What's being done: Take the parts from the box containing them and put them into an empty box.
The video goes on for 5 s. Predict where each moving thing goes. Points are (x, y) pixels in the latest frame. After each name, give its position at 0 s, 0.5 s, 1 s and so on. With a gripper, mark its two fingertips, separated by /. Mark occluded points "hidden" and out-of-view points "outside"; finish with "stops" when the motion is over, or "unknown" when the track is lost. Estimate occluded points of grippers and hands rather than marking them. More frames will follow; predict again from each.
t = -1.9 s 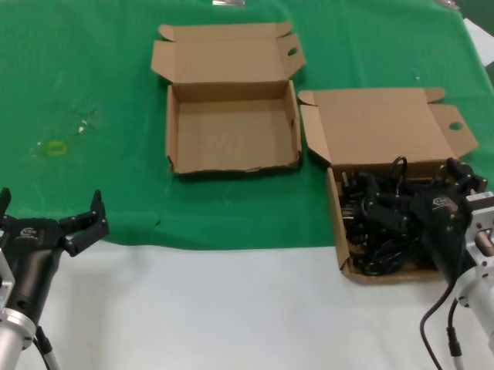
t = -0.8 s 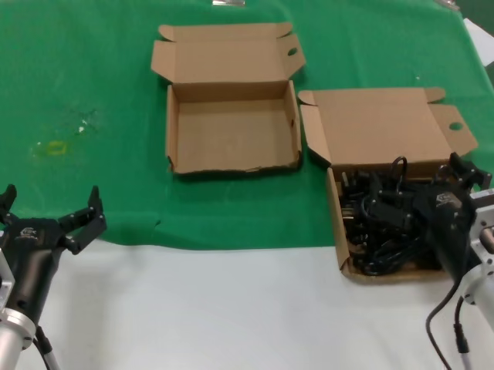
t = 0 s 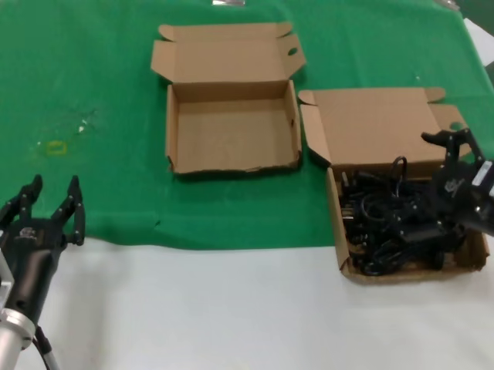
black bundled power cord: (402, 197) (402, 197) (402, 197) (402, 197) (402, 197) (402, 196) (403, 193) (402, 193) (390, 160) (345, 125) (288, 98)
robot's left gripper: (34, 185)/(71, 184) (45, 183)/(60, 183) (50, 183)/(56, 183) stops
robot's right gripper: (381, 205)/(424, 137) (439, 225)/(434, 146) (433, 223)/(414, 149) (428, 225)/(407, 155) (426, 221)/(407, 157) (420, 224)/(405, 175) (411, 211)/(403, 185) (408, 206)/(404, 194) (396, 171)/(394, 160) (352, 135)/(349, 123) (288, 106)/(287, 95)

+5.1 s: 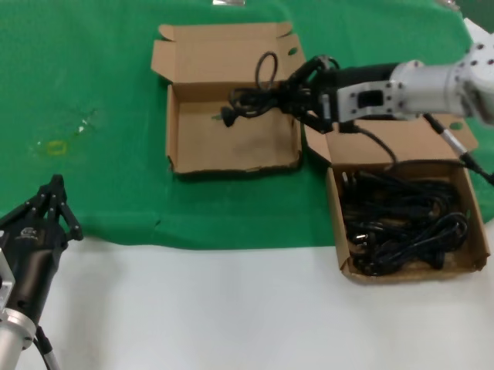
black bundled power cord: (276, 92) (259, 99) (244, 105) (242, 112) (245, 120) stops
robot's left gripper: (50, 183)/(56, 183) (50, 183)/(56, 183) (50, 183)/(56, 183) (50, 183)/(56, 183) (50, 183)/(56, 183) (50, 183)/(56, 183) (50, 183)/(56, 183) (50, 183)/(56, 183) (47, 183)/(59, 183) (34, 185)/(71, 184) (17, 190)/(84, 189)
robot's right gripper: (278, 102)/(277, 91) (251, 107)/(250, 97) (243, 115)/(242, 104) (239, 121)/(237, 110) (242, 127)/(239, 109) (248, 133)/(242, 96) (260, 135)/(254, 75) (274, 132)/(272, 62) (277, 142)/(289, 73) (289, 154)/(321, 91) (309, 163)/(358, 112)

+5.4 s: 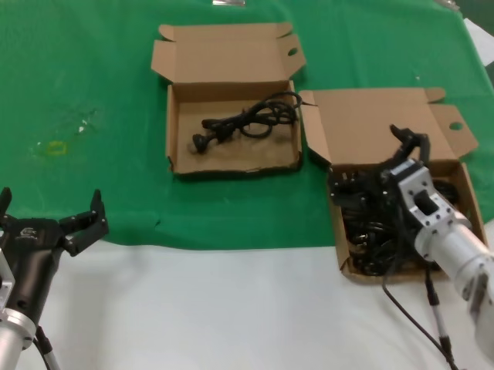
robot's right gripper: (331, 170)/(392, 131) (365, 177)/(439, 154) (377, 178)/(453, 162) stops

